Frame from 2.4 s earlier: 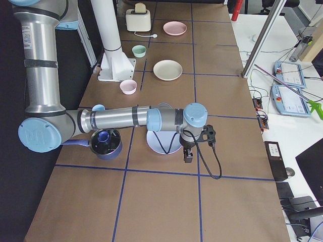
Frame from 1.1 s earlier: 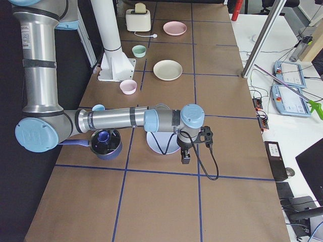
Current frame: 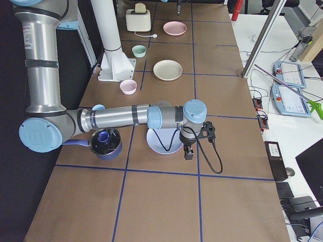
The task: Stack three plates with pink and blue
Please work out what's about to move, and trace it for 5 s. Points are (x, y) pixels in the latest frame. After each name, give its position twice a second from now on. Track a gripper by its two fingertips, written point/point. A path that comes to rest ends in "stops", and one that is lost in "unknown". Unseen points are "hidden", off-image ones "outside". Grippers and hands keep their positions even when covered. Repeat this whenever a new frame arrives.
pink plate: (175, 28) (175, 28) (177, 29) (181, 32) (185, 34) (180, 44) (174, 55) (169, 64) (168, 68) stops
left gripper: (179, 14)/(179, 13) (178, 20)/(178, 19) (179, 24)/(179, 23) (181, 26)/(181, 24) (184, 27)/(184, 26) (179, 37)/(179, 36) (173, 47)/(173, 46) (169, 55)/(169, 53) (172, 49)/(172, 47) (174, 45)/(174, 42) (174, 44)/(174, 41)
right gripper: (188, 160)/(189, 155) (189, 159)/(190, 155) (189, 158)/(190, 154) (189, 158)/(190, 154) (189, 157)/(190, 153) (189, 156)/(190, 152) (189, 155)/(190, 151) (189, 154)/(190, 149) (186, 151)/(186, 146) (179, 153)/(179, 148) (172, 158)/(171, 152)

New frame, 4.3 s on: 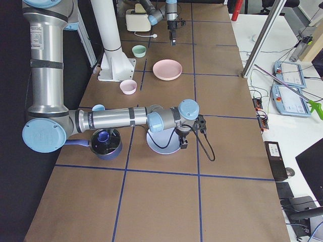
blue plate: (165, 139) (165, 138) (168, 131) (170, 124) (173, 95) (174, 66) (168, 62) (168, 65) (168, 69) stops
right gripper: (184, 149)/(184, 144) (174, 158)/(173, 153) (172, 153)/(172, 148) (173, 145)/(172, 141) (173, 112)/(173, 109) (172, 80)/(172, 78) (164, 74)/(164, 72) (164, 76)/(165, 72) (165, 77)/(165, 73) (174, 107)/(174, 102) (183, 136)/(183, 132)

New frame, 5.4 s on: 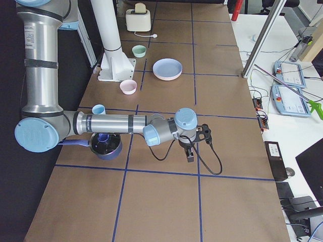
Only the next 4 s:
right gripper: (191, 162)/(190, 157) (189, 167)/(189, 162) (186, 172)/(188, 167) (184, 174)/(186, 170) (183, 174)/(185, 170) stops

